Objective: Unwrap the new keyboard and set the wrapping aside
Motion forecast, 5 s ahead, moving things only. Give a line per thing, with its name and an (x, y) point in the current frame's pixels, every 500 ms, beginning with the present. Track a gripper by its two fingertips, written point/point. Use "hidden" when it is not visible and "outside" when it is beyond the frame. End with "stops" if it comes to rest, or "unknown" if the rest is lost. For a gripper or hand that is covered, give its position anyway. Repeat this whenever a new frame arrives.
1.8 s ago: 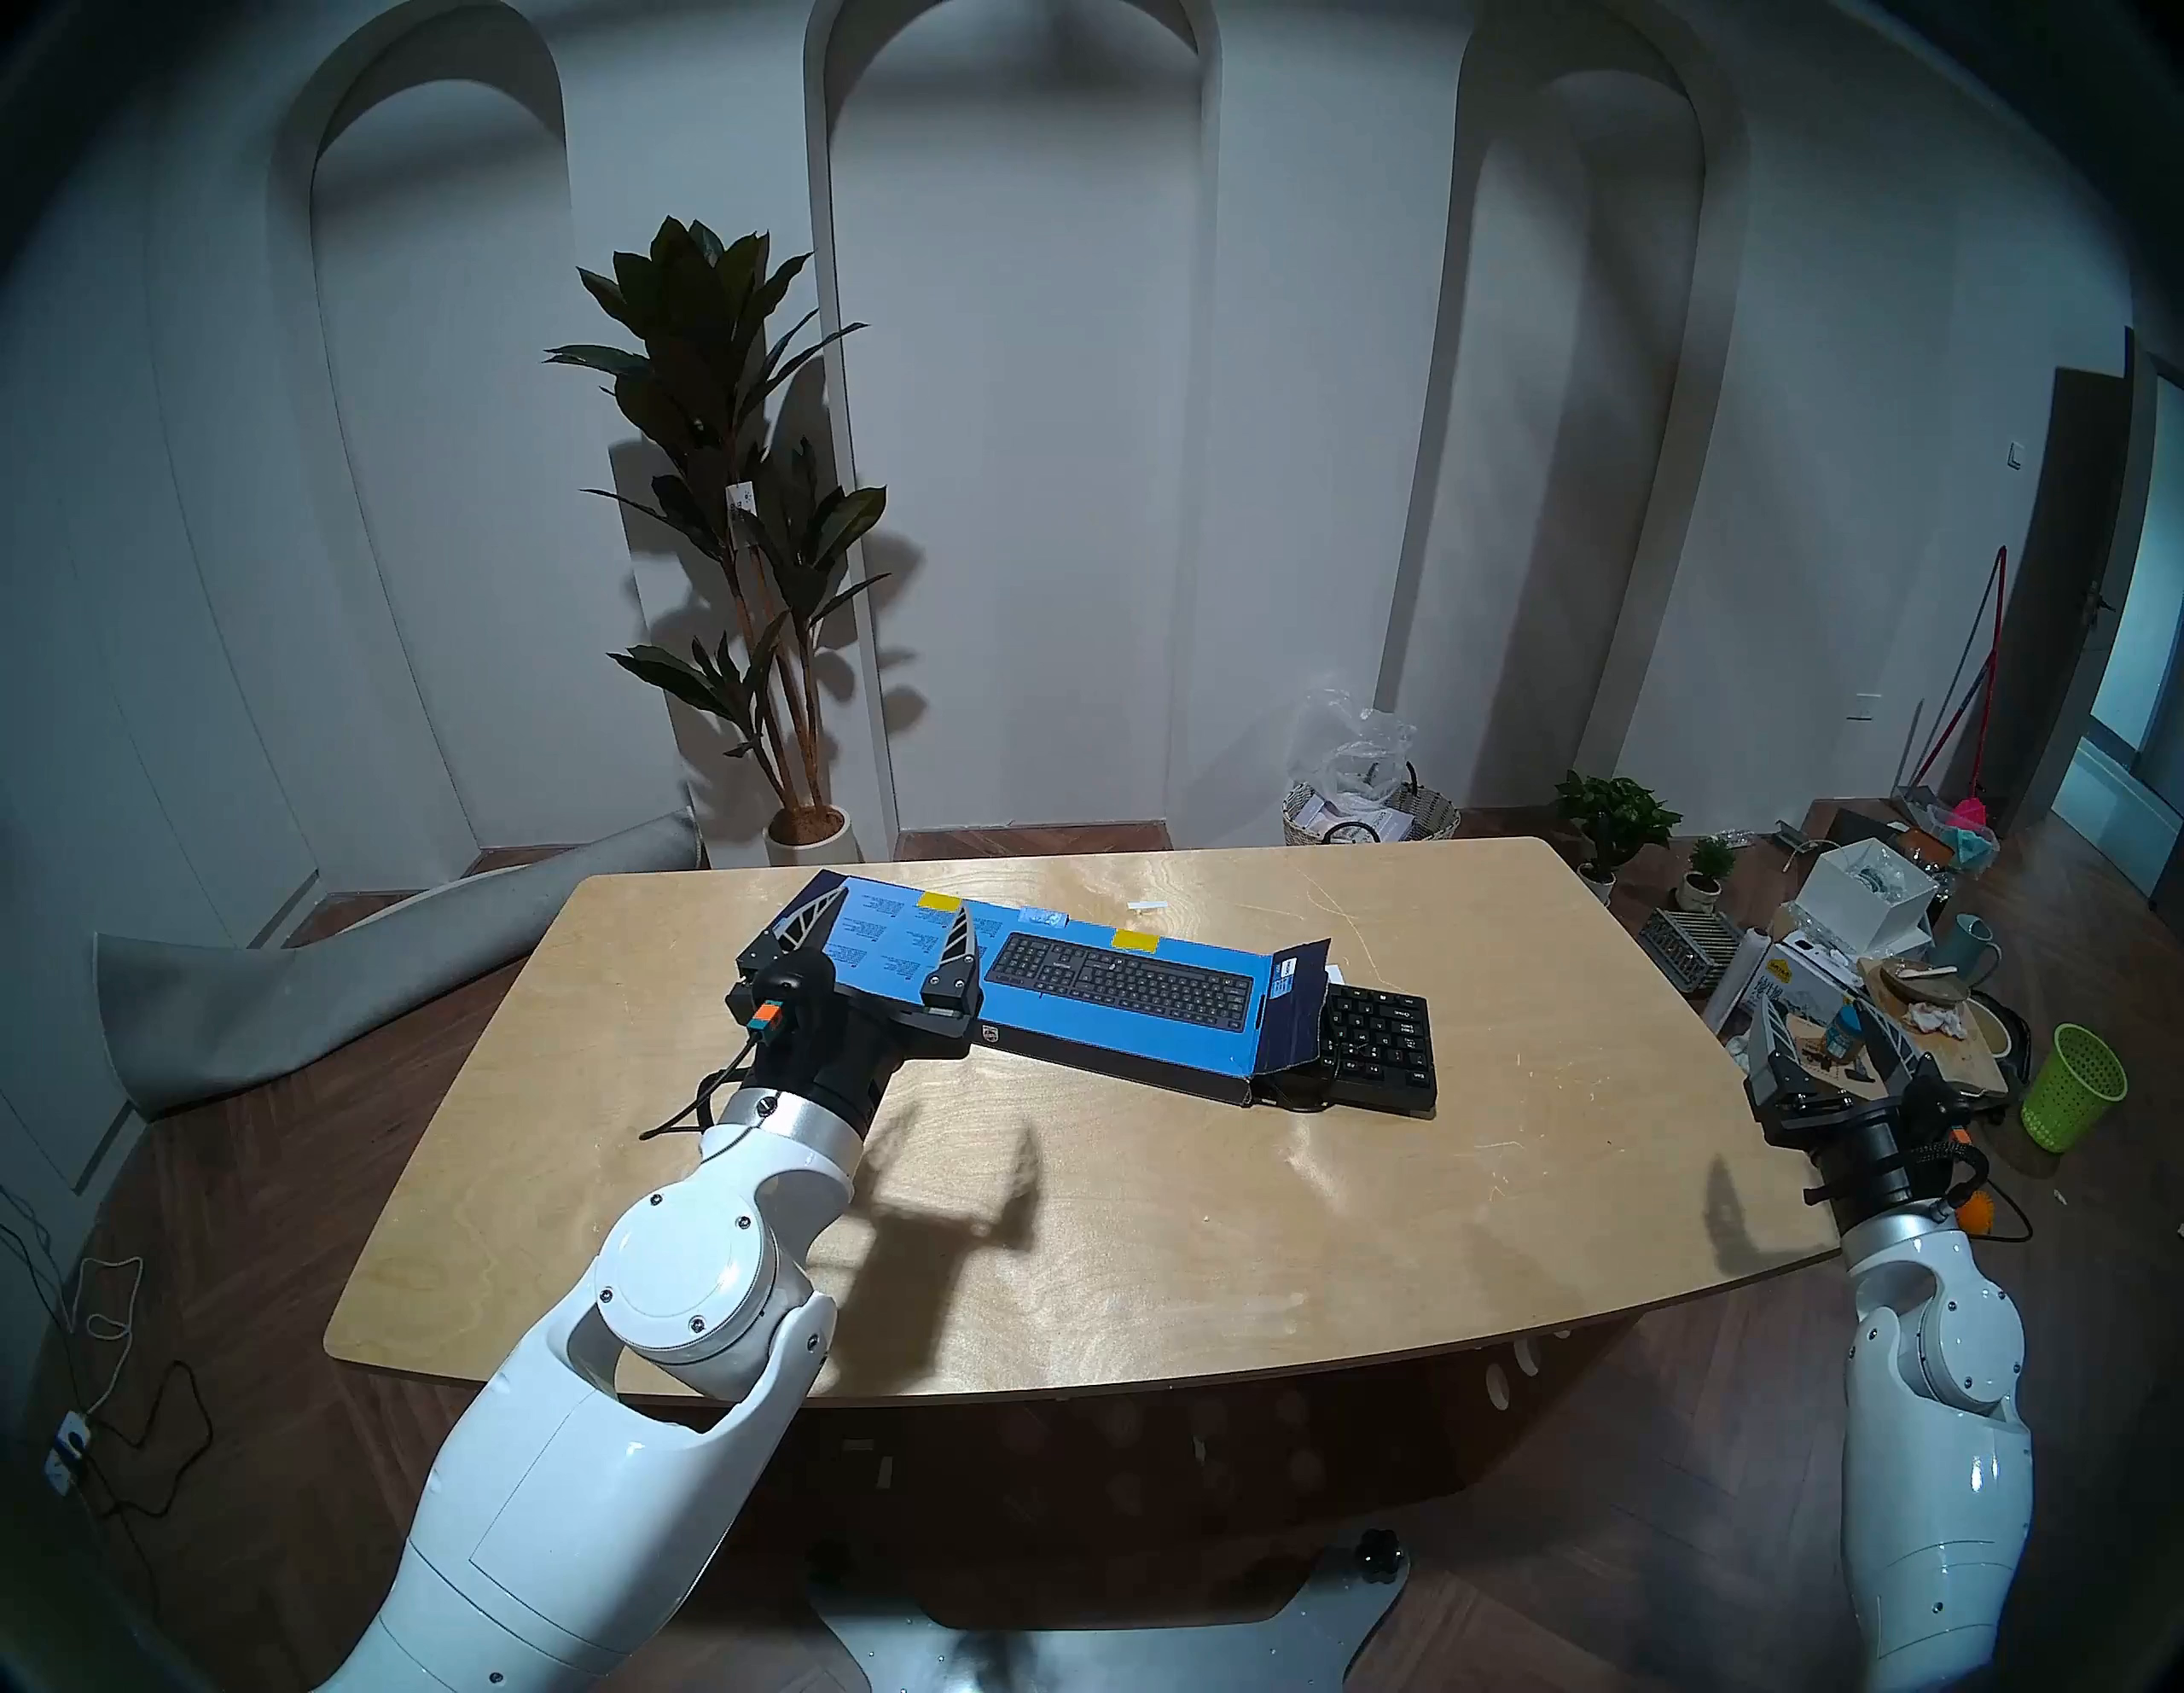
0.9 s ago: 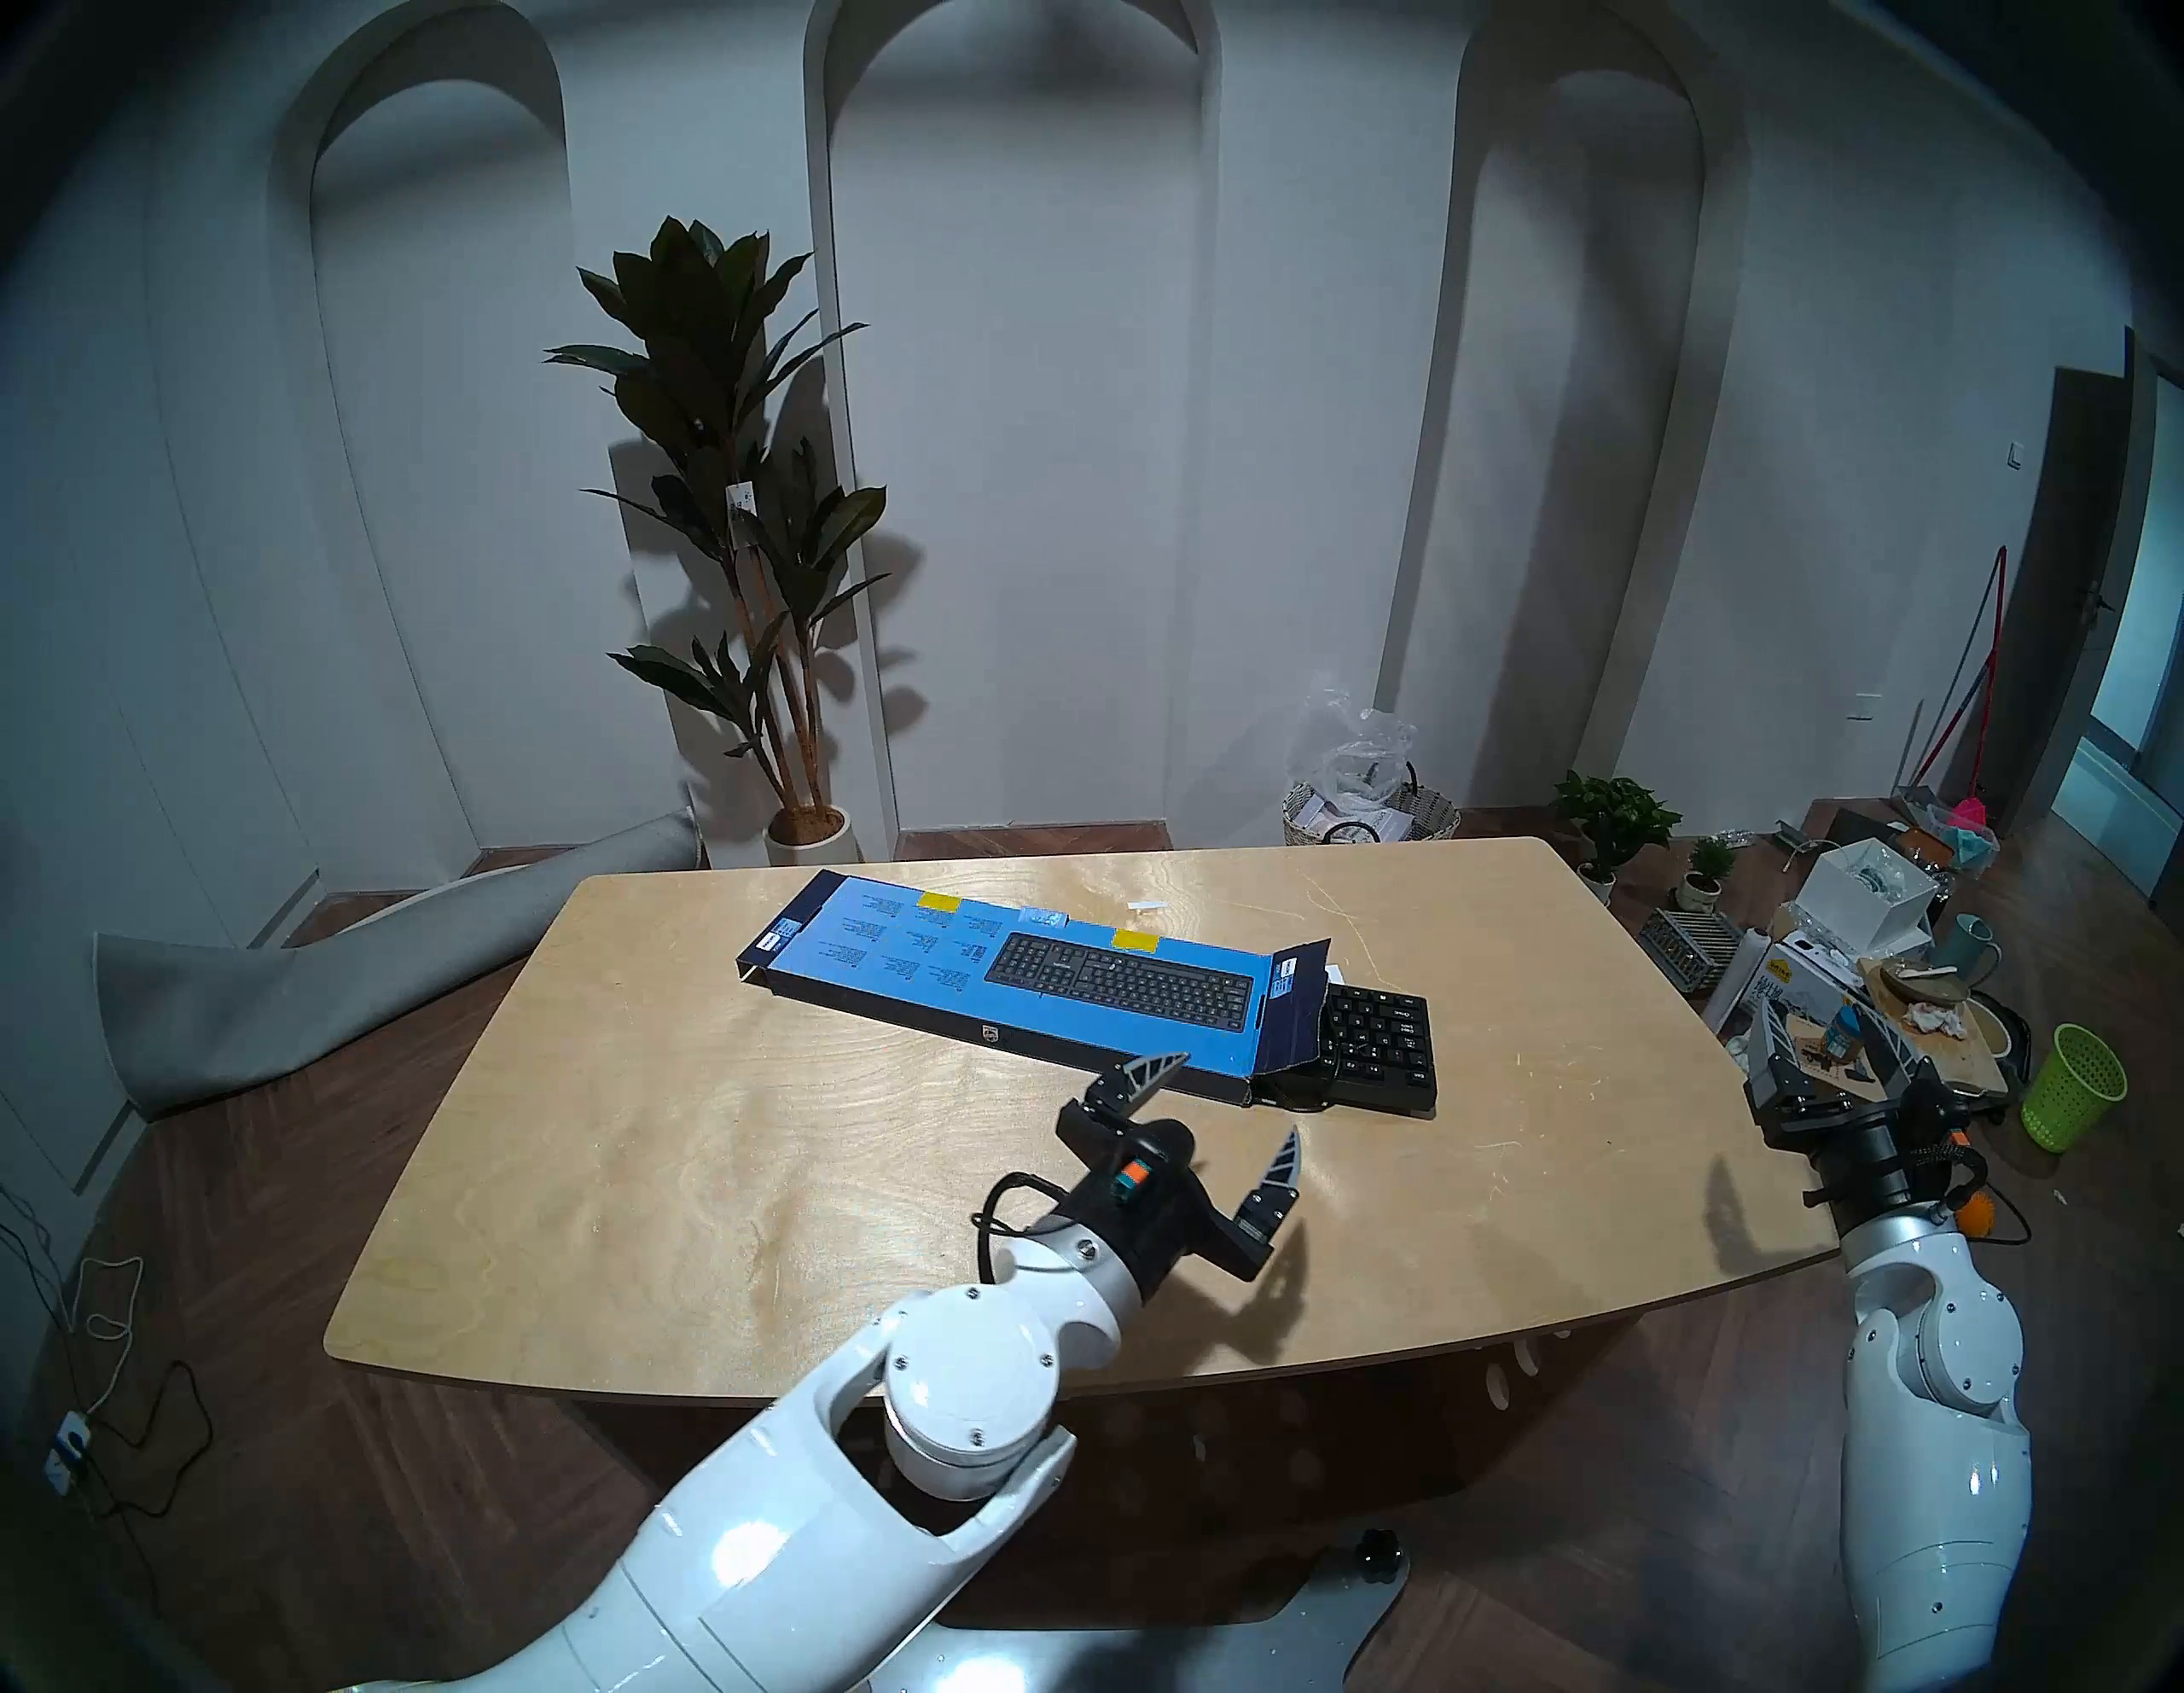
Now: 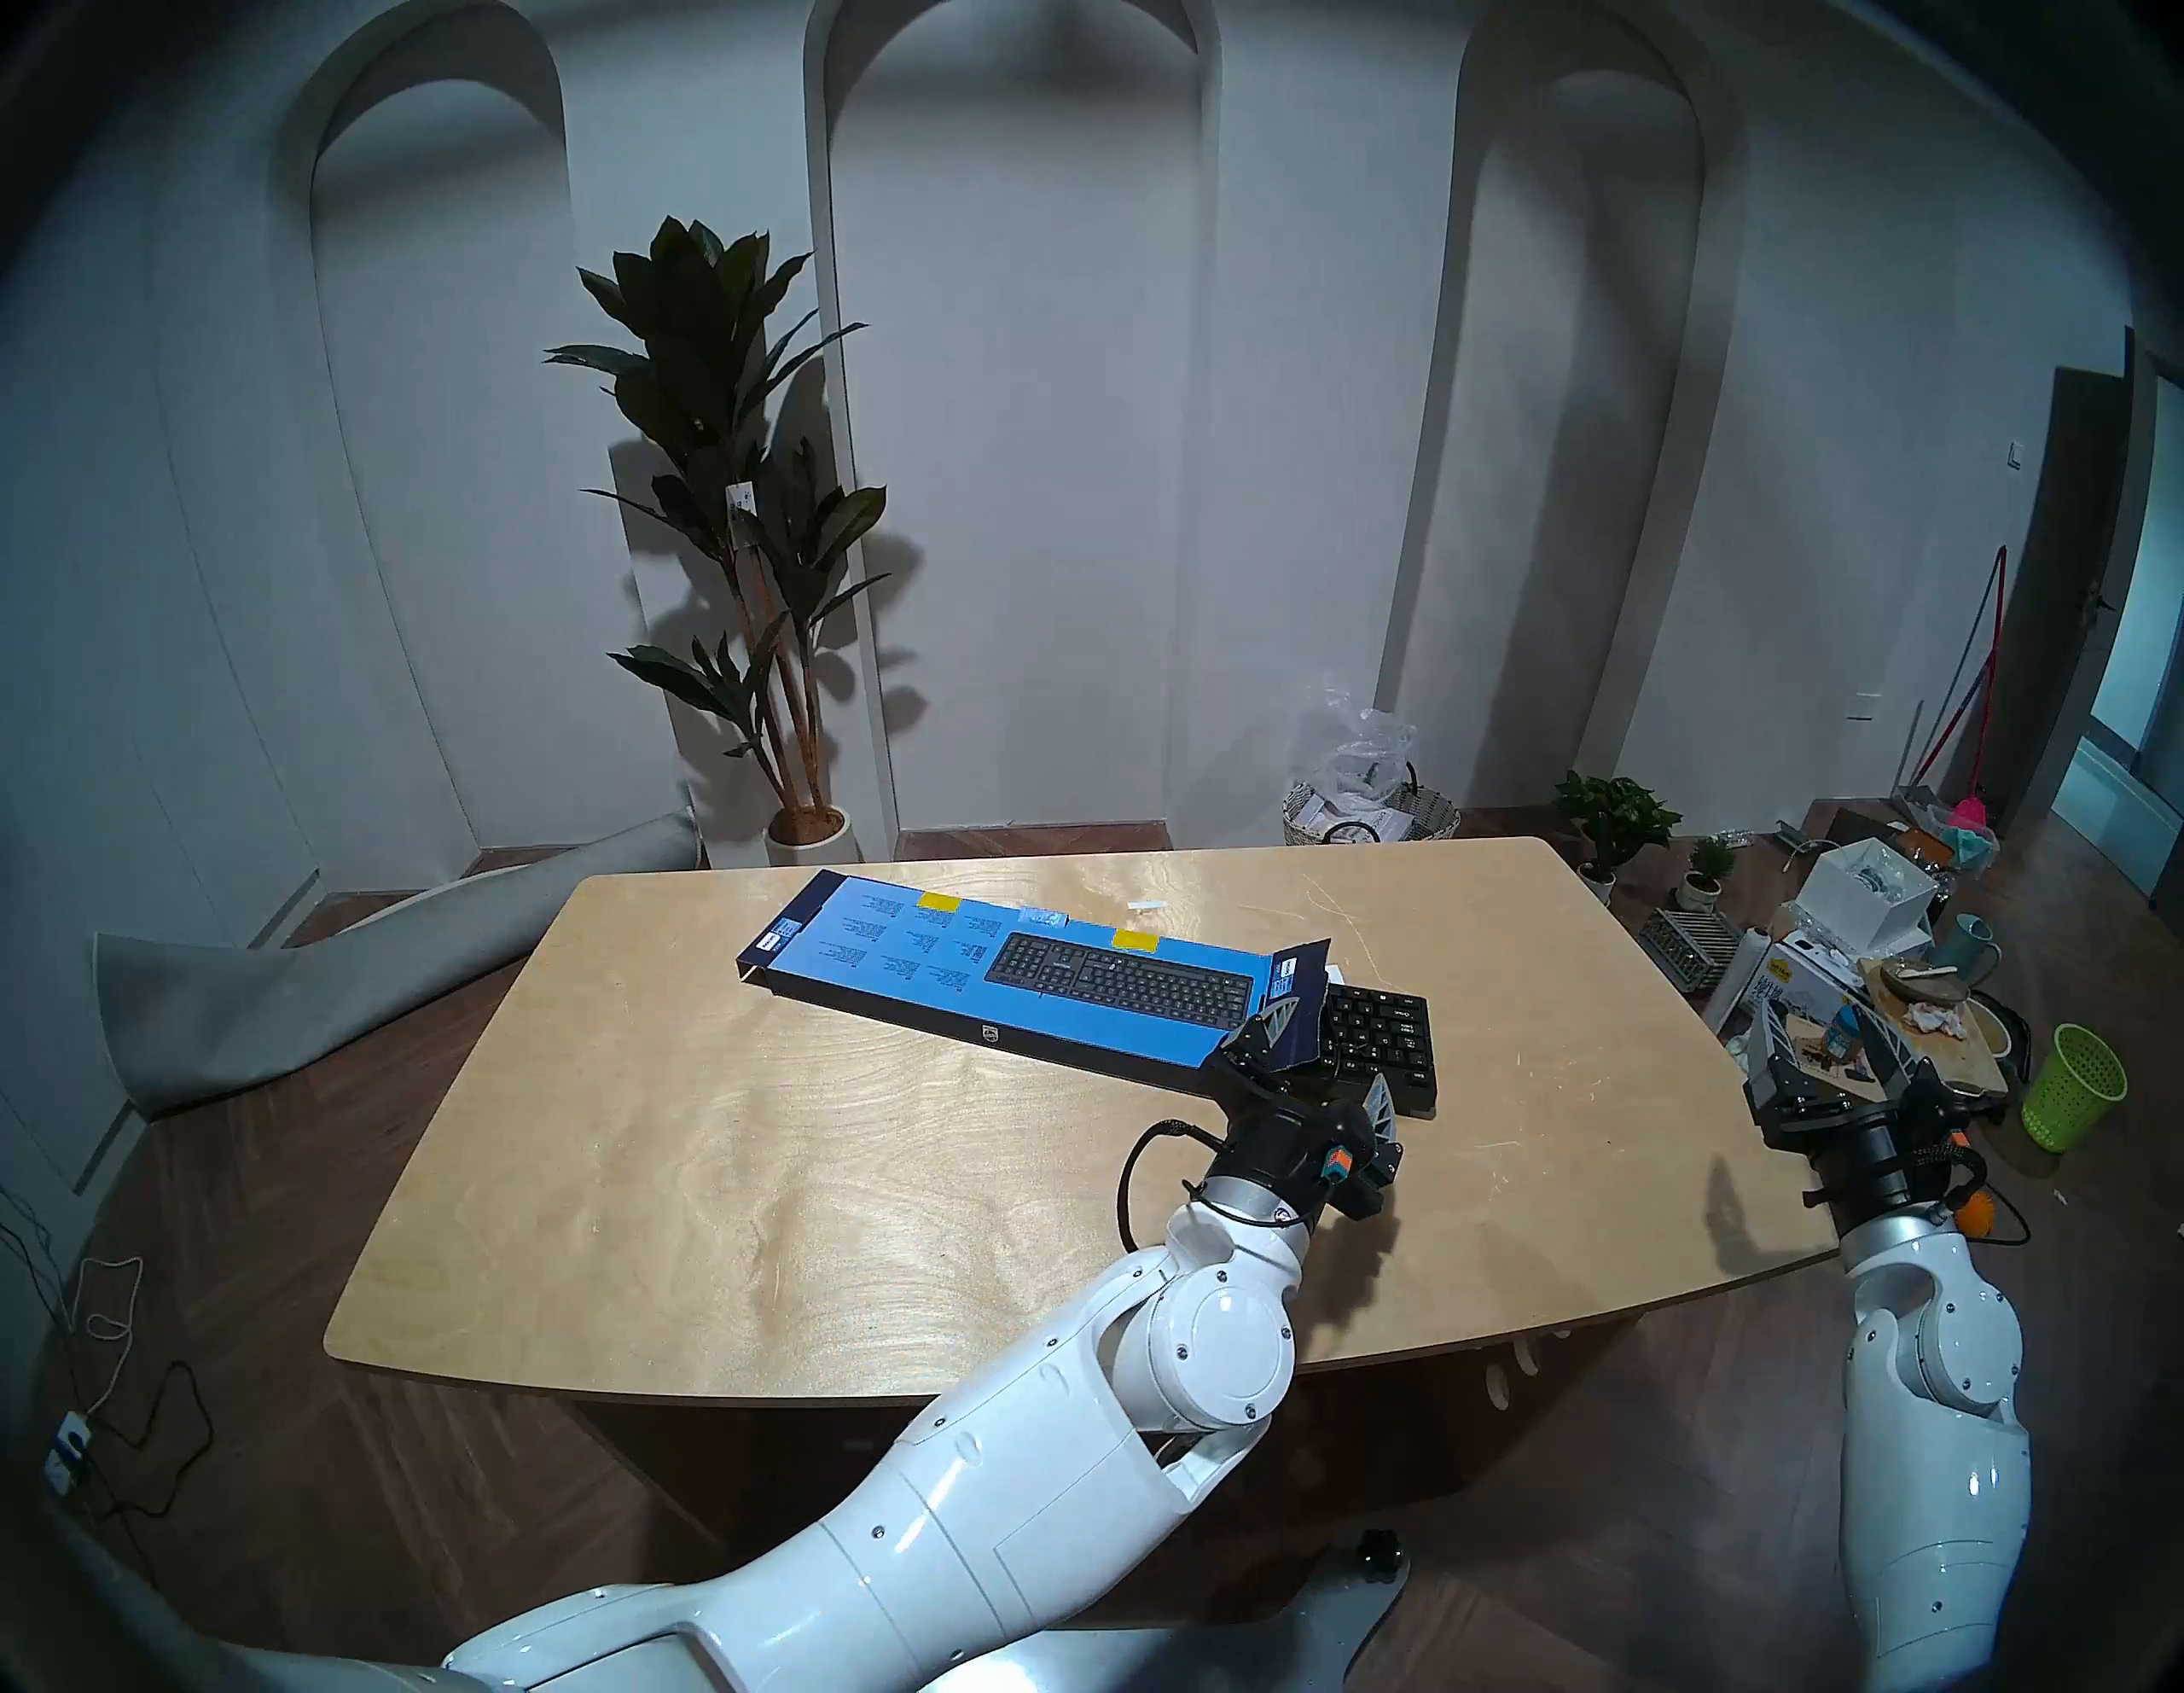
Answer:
blue keyboard box: (1020, 976) (1020, 976) (1020, 976) (1014, 974) (1008, 971) (1001, 967) (987, 953) (978, 940) (990, 928) (989, 918) (975, 910)
black keyboard: (1181, 1010) (1181, 1010) (1181, 1010) (1173, 1007) (1166, 1003) (1157, 998) (1142, 986) (1133, 971) (1153, 945) (1157, 924) (1145, 910)
robot's left gripper: (1298, 1006)/(1376, 1077) (1284, 987)/(1352, 1053) (1204, 934)/(1275, 987) (1231, 938)/(1311, 986) (1238, 971)/(1314, 1022) (1225, 971)/(1288, 1005) (1284, 1017)/(1287, 1018) (1208, 936)/(1210, 937) (1233, 887)/(1236, 887) (1237, 896)/(1239, 897) (1215, 866)/(1217, 866)
robot's right gripper: (1843, 996)/(1753, 994) (1843, 996)/(1753, 993) (1843, 995)/(1753, 993) (1843, 995)/(1753, 992) (1844, 993)/(1754, 991) (1844, 994)/(1754, 991) (1844, 993)/(1754, 991) (1752, 1061)/(1665, 1074) (1732, 975)/(1649, 1022) (1608, 933)/(1552, 1016) (1520, 908)/(1486, 1003)

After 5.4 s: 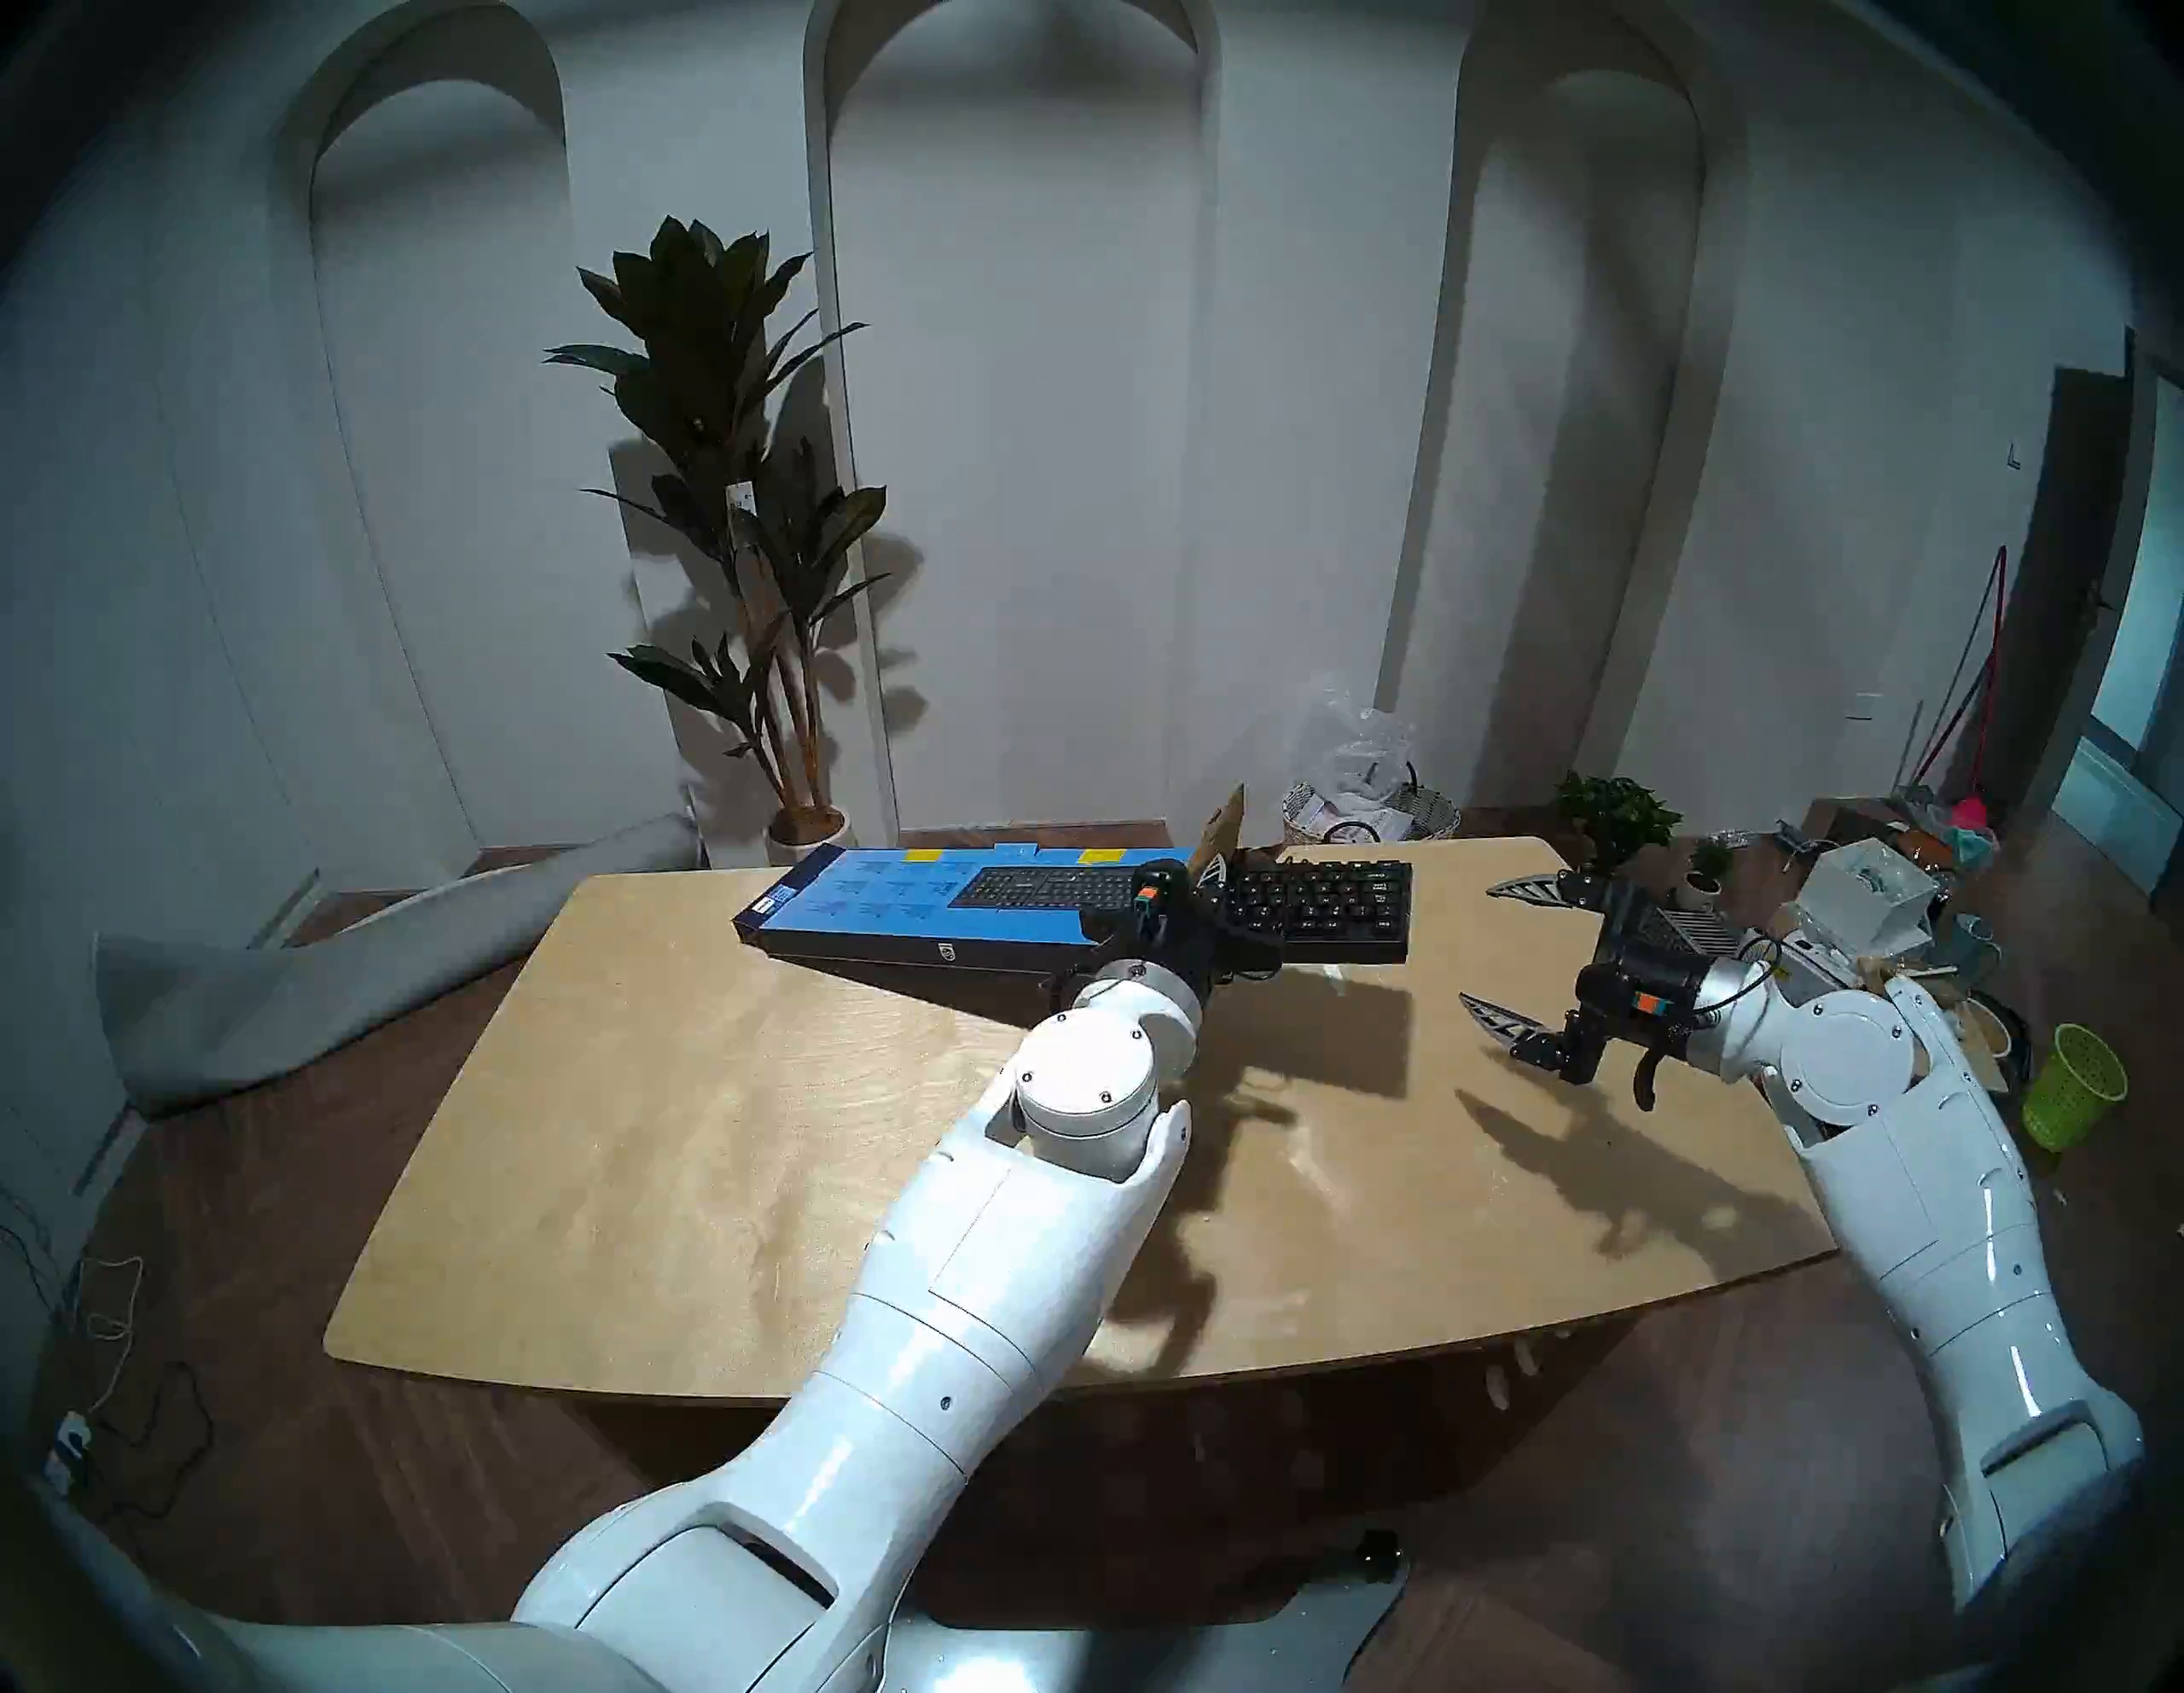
blue keyboard box: (969, 905) (983, 908) (983, 914) (983, 922) (981, 942) (981, 946) (969, 913) (926, 879) (877, 846) (835, 856) (794, 876)
black keyboard: (1140, 905) (1157, 905) (1163, 908) (1168, 915) (1169, 934) (1175, 944) (1240, 915) (1289, 883) (1330, 853) (1387, 828) (1449, 805)
robot's left gripper: (1209, 855)/(1212, 855) (1228, 853)/(1231, 853) (1246, 855)/(1249, 855) (1246, 858)/(1249, 858) (1267, 890)/(1270, 891) (1263, 898)/(1267, 899) (1187, 865)/(1190, 866) (1130, 852)/(1133, 853) (1038, 843)/(1041, 844) (988, 857)/(990, 857) (984, 874)/(987, 875)
robot's right gripper: (1473, 892)/(1449, 990) (1433, 877)/(1421, 975) (1420, 851)/(1413, 947) (1356, 874)/(1349, 968) (1301, 873)/(1294, 966) (1297, 908)/(1295, 946) (1351, 873)/(1348, 909) (1406, 772)/(1394, 812) (1477, 758)/(1463, 791) (1540, 767)/(1519, 800) (1635, 758)/(1615, 782)

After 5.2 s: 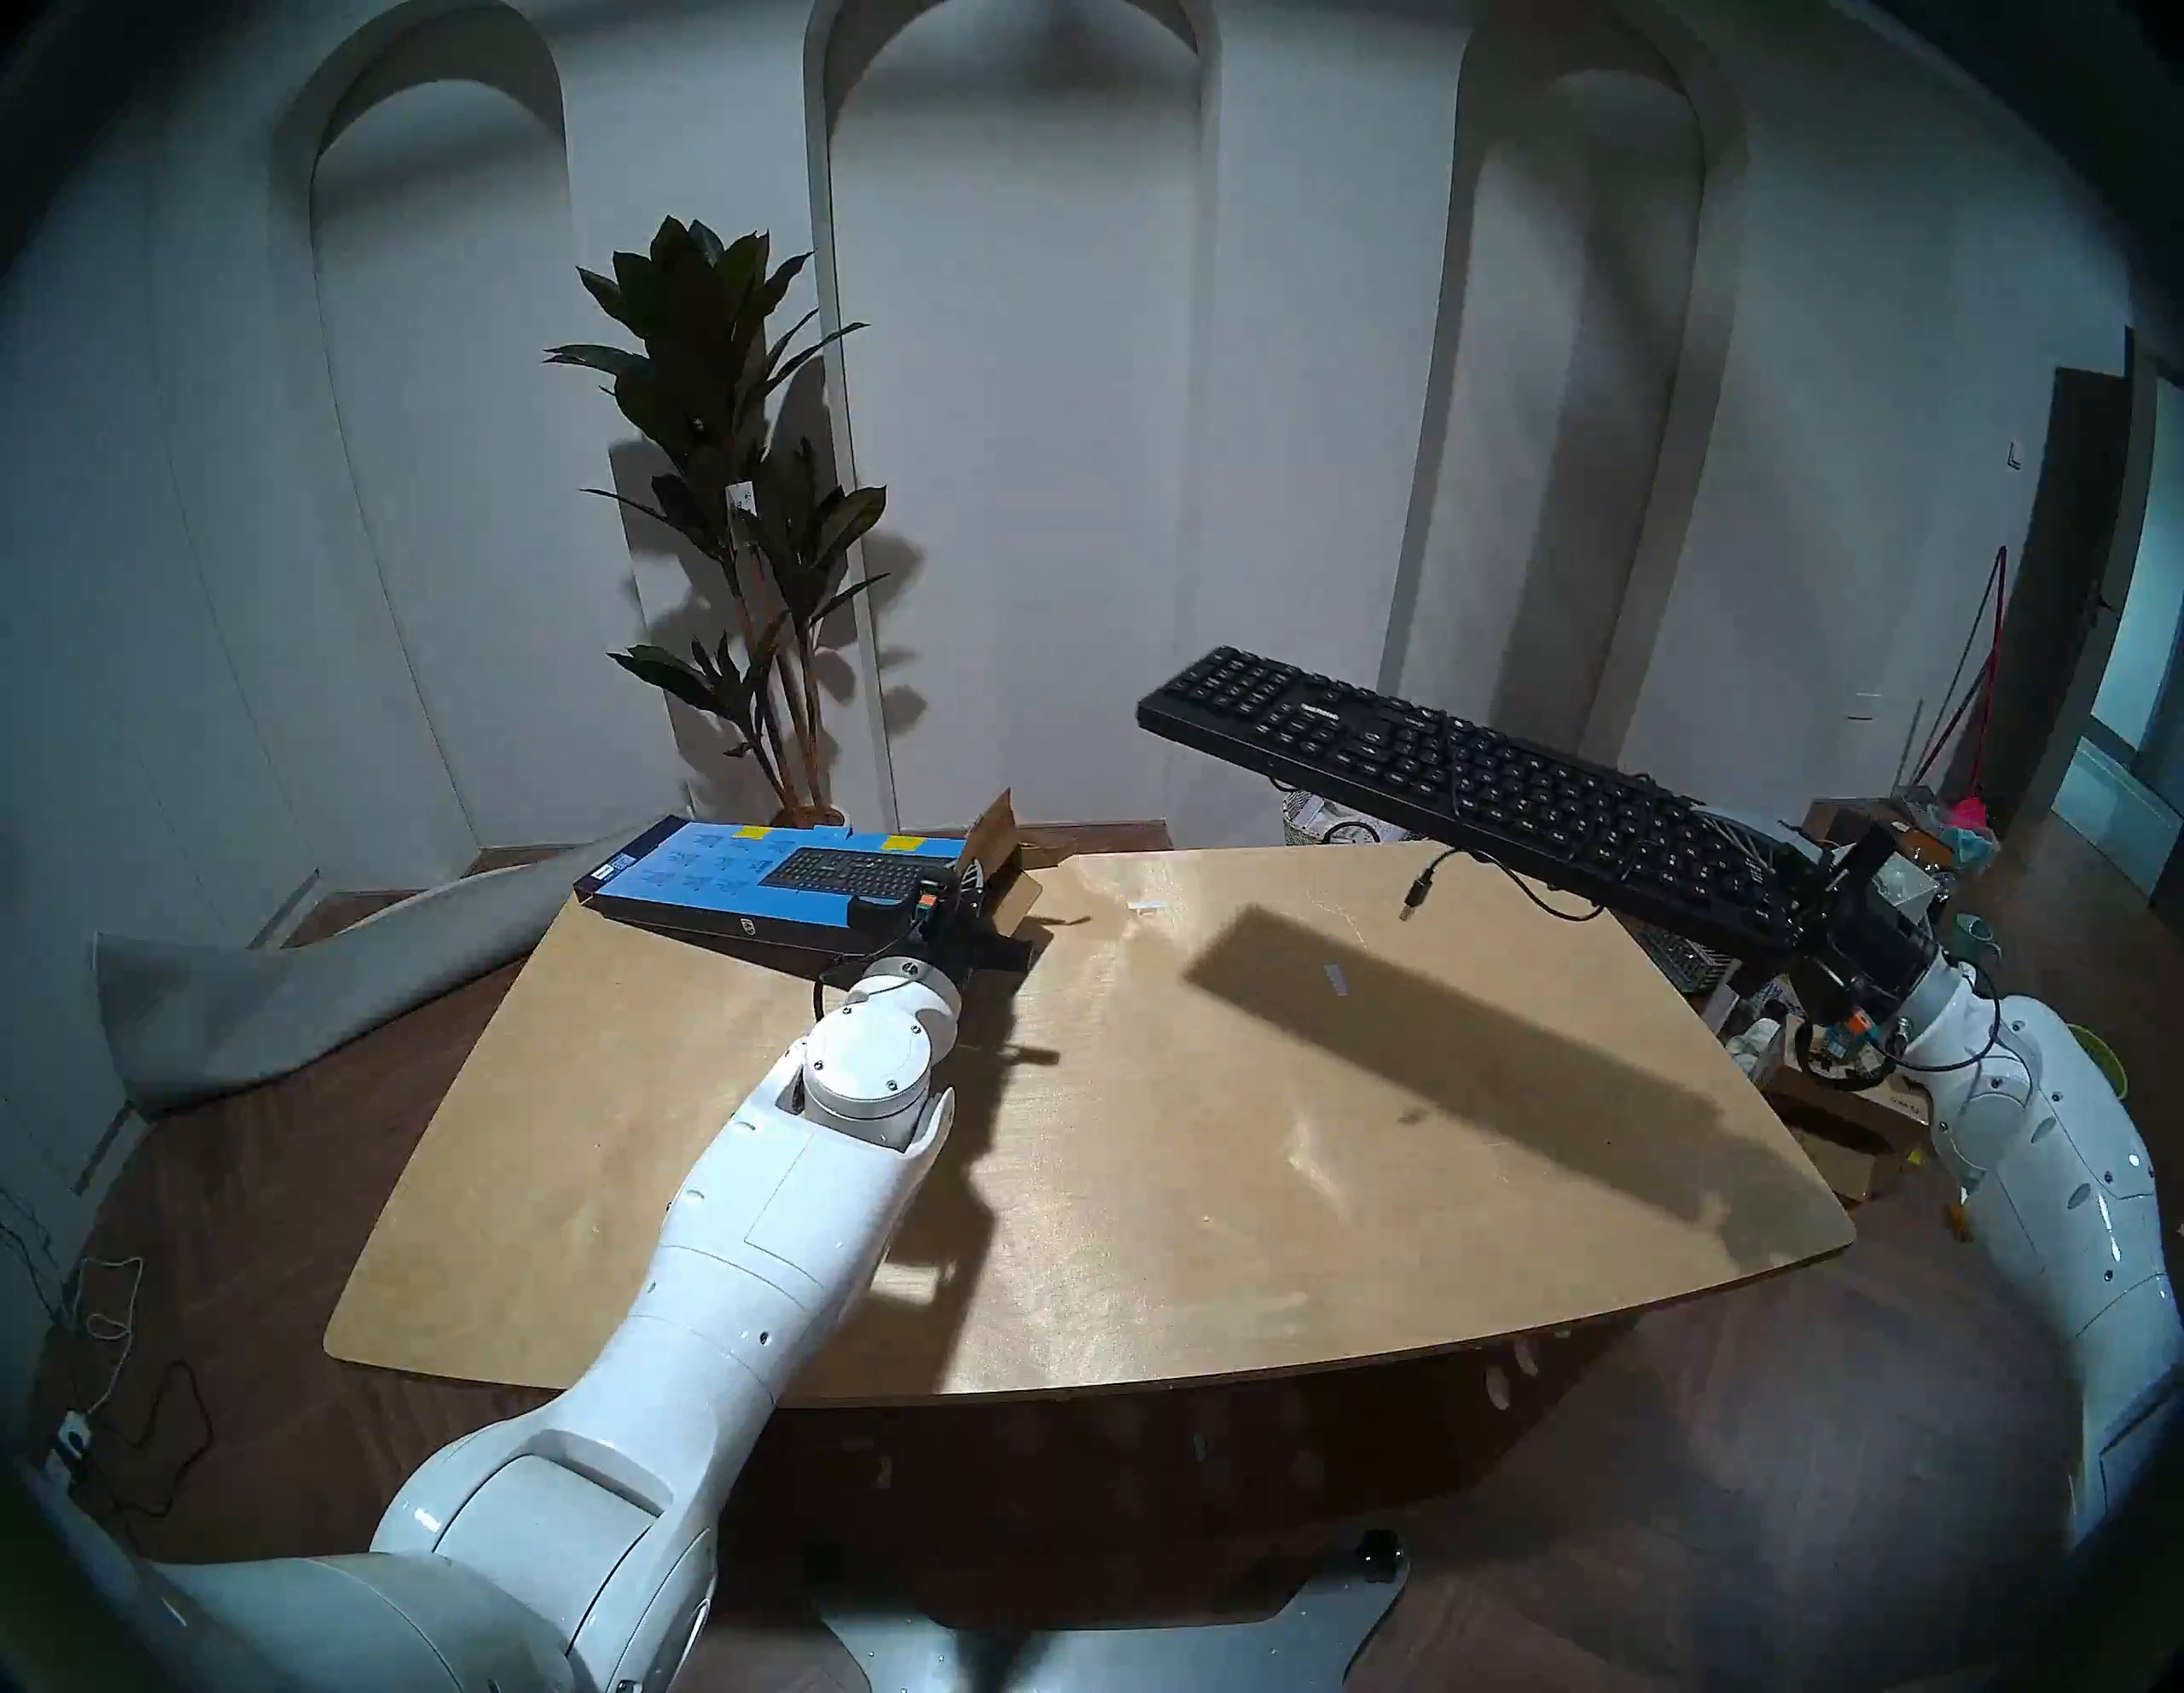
blue keyboard box: (778, 884) (826, 911) (915, 935) (887, 939) (856, 942) (850, 937) (839, 935) (809, 927) (776, 922) (762, 924) (779, 932)
black keyboard: (1474, 795) (1546, 932) (1515, 1010) (1478, 1014) (1486, 1036) (1507, 1044) (1512, 1031) (1498, 1012) (1478, 1011) (1463, 1026) (1460, 1024)
robot's left gripper: (964, 862)/(966, 863) (1032, 887)/(1034, 887) (1127, 923)/(1131, 924) (1080, 932)/(1083, 933) (1058, 927)/(1061, 928) (1058, 898)/(1061, 898) (1047, 902)/(1051, 902) (1012, 879)/(1016, 880) (968, 858)/(971, 858) (959, 859)/(962, 859) (994, 856)/(997, 856)
robot's right gripper: (1676, 798)/(1659, 820) (1716, 927)/(1704, 948) (1677, 1002)/(1668, 1022) (1627, 1045)/(1620, 1065) (1646, 1020)/(1637, 1094) (1665, 1033)/(1687, 1111) (1655, 1029)/(1699, 1101) (1649, 969)/(1707, 1035) (1618, 1023)/(1688, 1082) (1618, 1046)/(1683, 1111) (1667, 982)/(1723, 1055)

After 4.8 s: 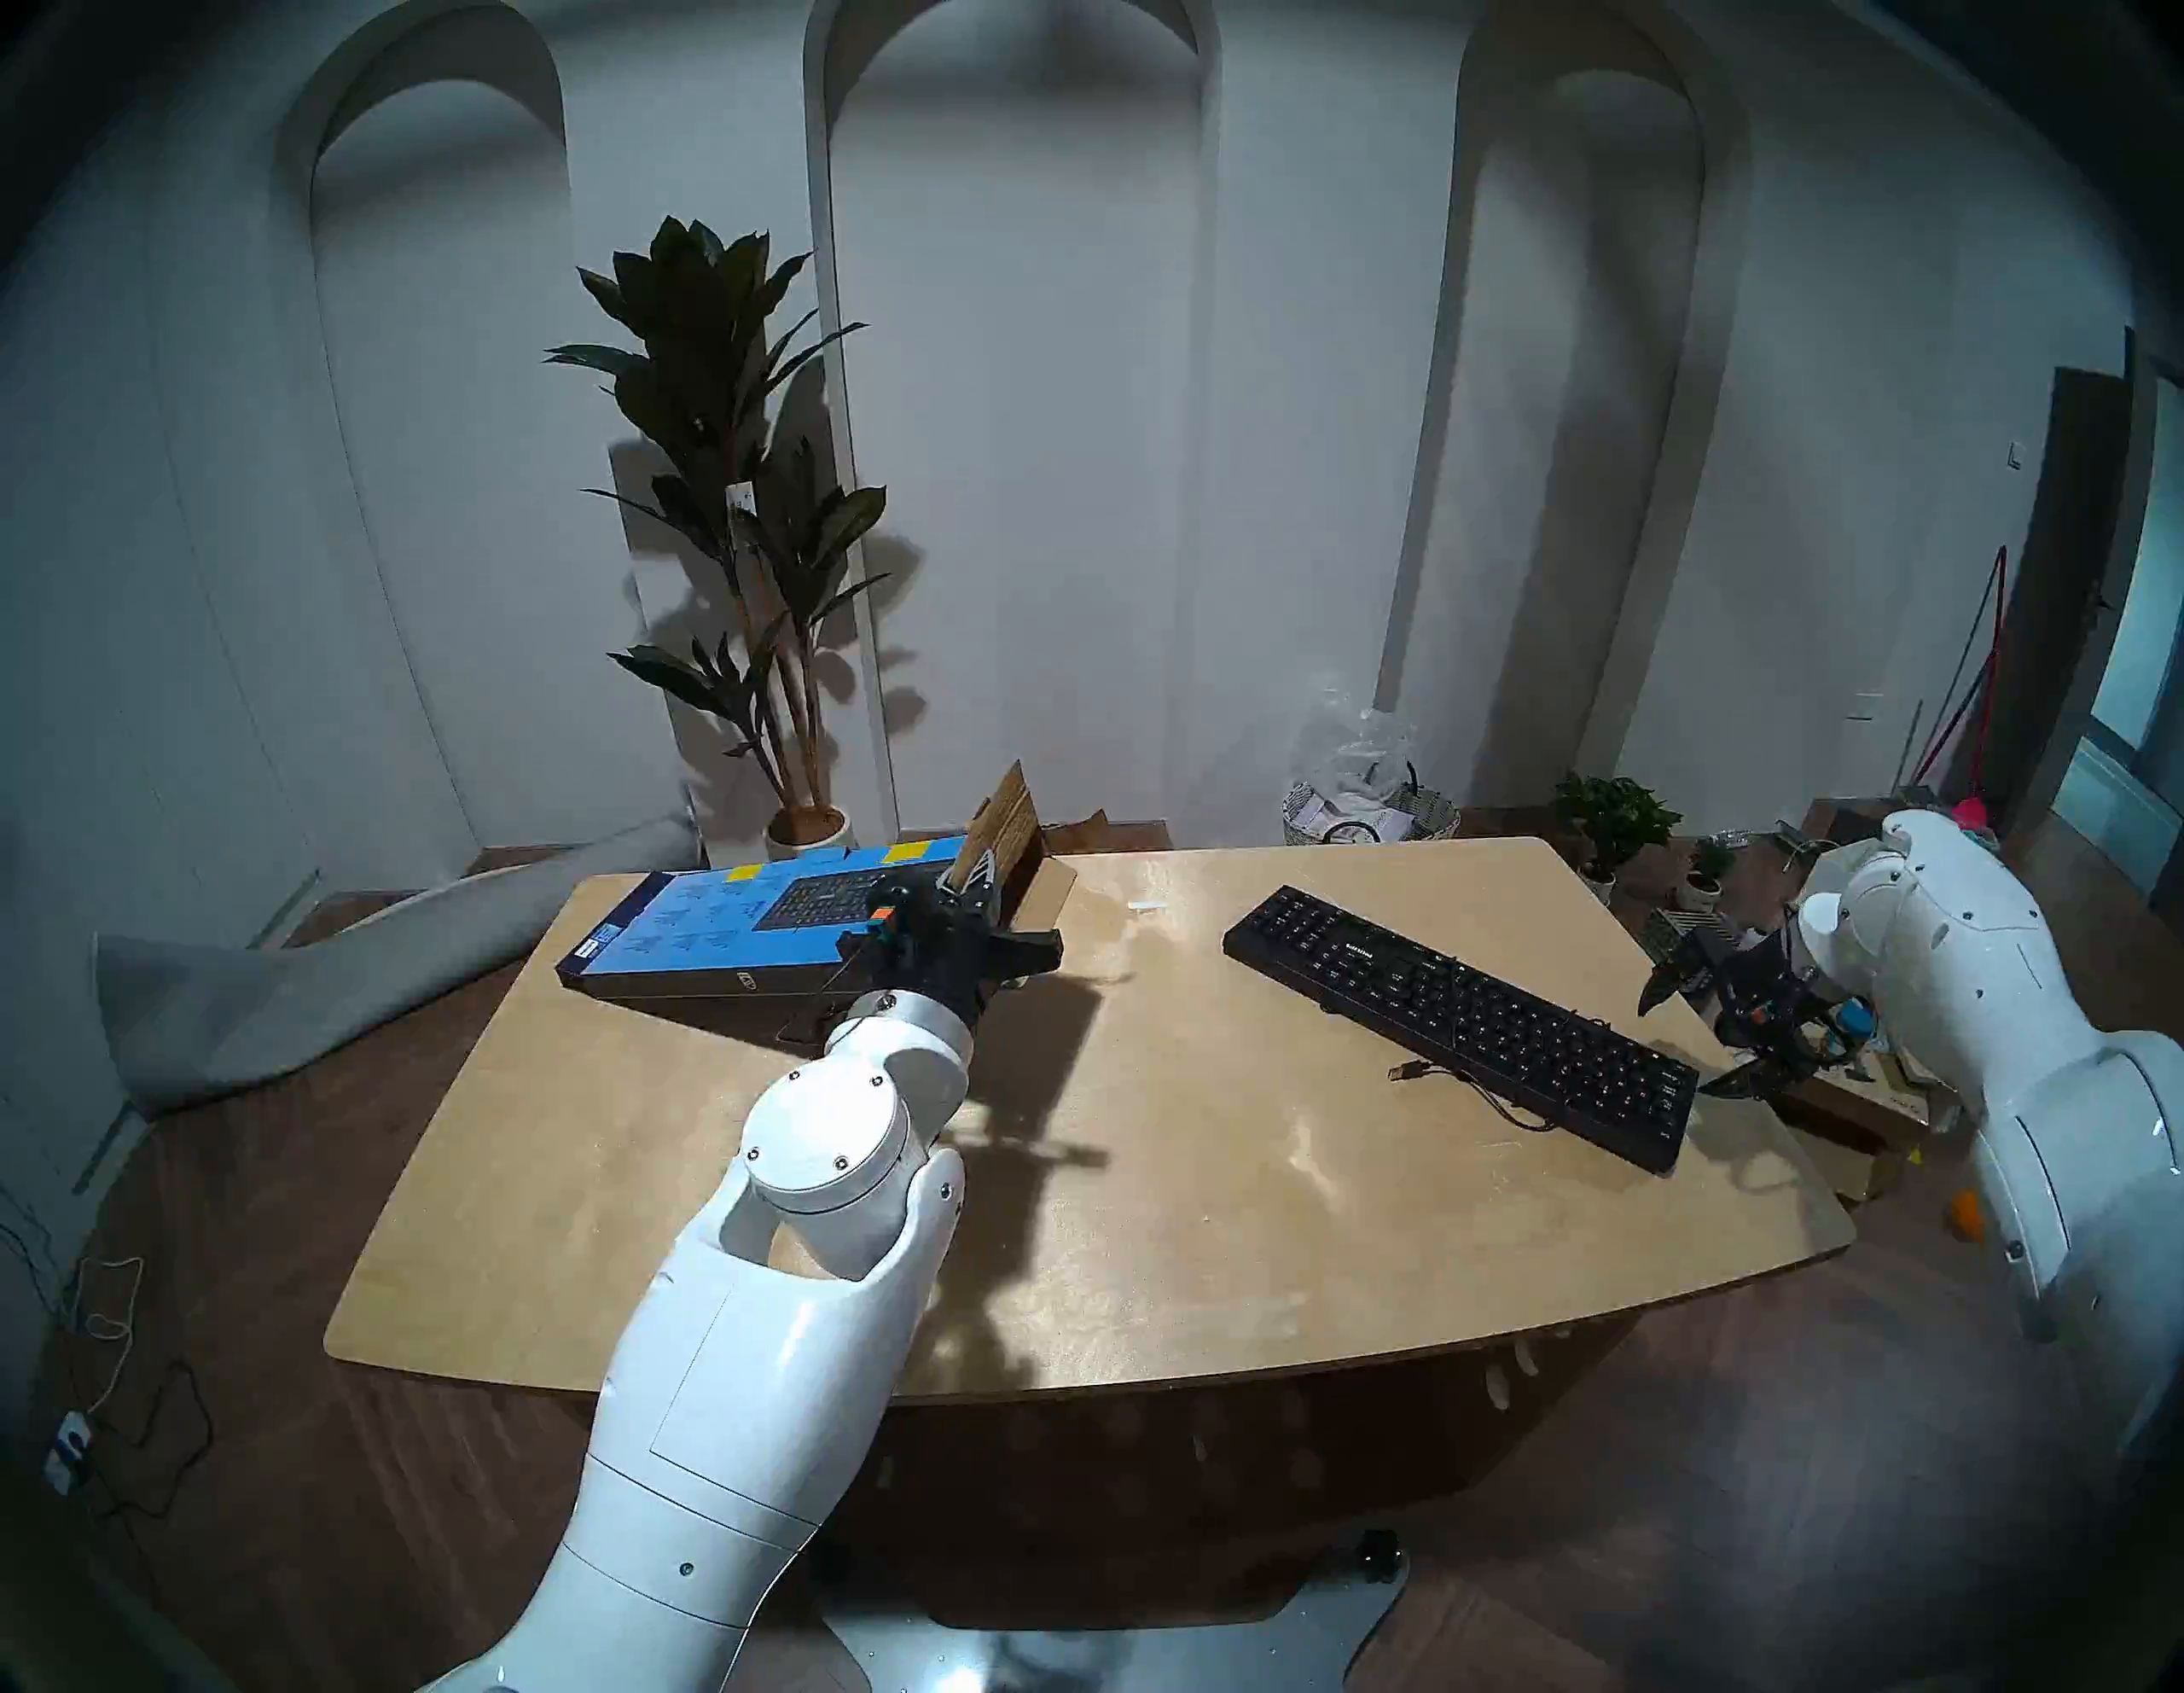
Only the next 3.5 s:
blue keyboard box: (768, 928) (797, 937) (826, 946) (911, 1010) stops
robot's left gripper: (979, 855)/(982, 855) (1012, 854)/(1015, 854) (1052, 892)/(1056, 893) (1165, 1048)/(1168, 1049) (1162, 1034)/(1164, 1034) (1177, 952)/(1277, 963) (999, 802)/(1103, 804) (715, 779)/(817, 771)
robot's right gripper: (1636, 1006)/(1695, 1076) (1687, 925)/(1729, 1006) (1687, 623)/(1663, 716) (1772, 402)/(1695, 468) (1797, 394)/(1709, 431) (1814, 366)/(1726, 396) (1786, 406)/(1695, 431) (1570, 604)/(1489, 634)

